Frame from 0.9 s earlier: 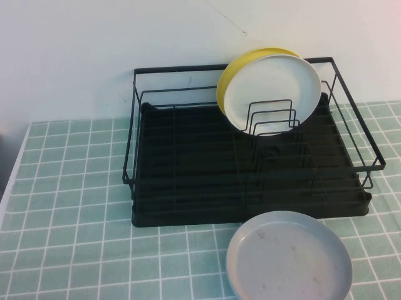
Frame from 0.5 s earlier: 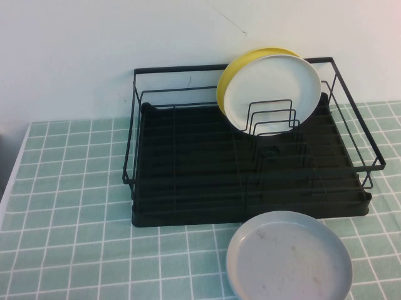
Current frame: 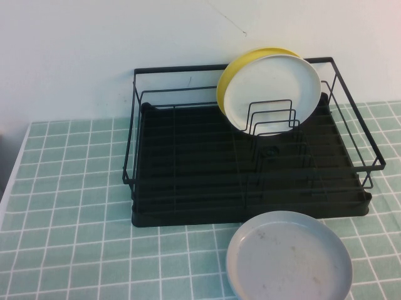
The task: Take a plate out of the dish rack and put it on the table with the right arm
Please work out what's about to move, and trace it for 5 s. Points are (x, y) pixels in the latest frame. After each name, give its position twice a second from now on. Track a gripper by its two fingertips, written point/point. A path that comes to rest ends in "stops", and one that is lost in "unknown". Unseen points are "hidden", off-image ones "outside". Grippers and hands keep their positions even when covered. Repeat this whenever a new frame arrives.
white plate: (273, 95) (273, 95) (273, 95) (273, 95) (273, 95) (273, 95) (273, 95) (272, 95) (271, 94) (270, 93) (272, 47)
robot's right gripper: outside outside outside outside outside outside (394, 74)/outside (327, 79)/(338, 58) (302, 74)/(314, 59) (303, 70)/(305, 68) (308, 41)/(309, 39)

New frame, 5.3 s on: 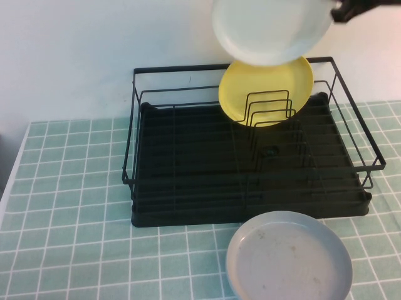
white plate: (273, 13) (305, 116) (316, 235) (302, 251) (292, 256) (290, 258) stops
robot's right gripper: outside (357, 78)/(358, 77) (375, 226)/(377, 225) (351, 234)/(355, 233) (341, 206)/(347, 203) (352, 192)/(358, 188) outside outside outside outside outside

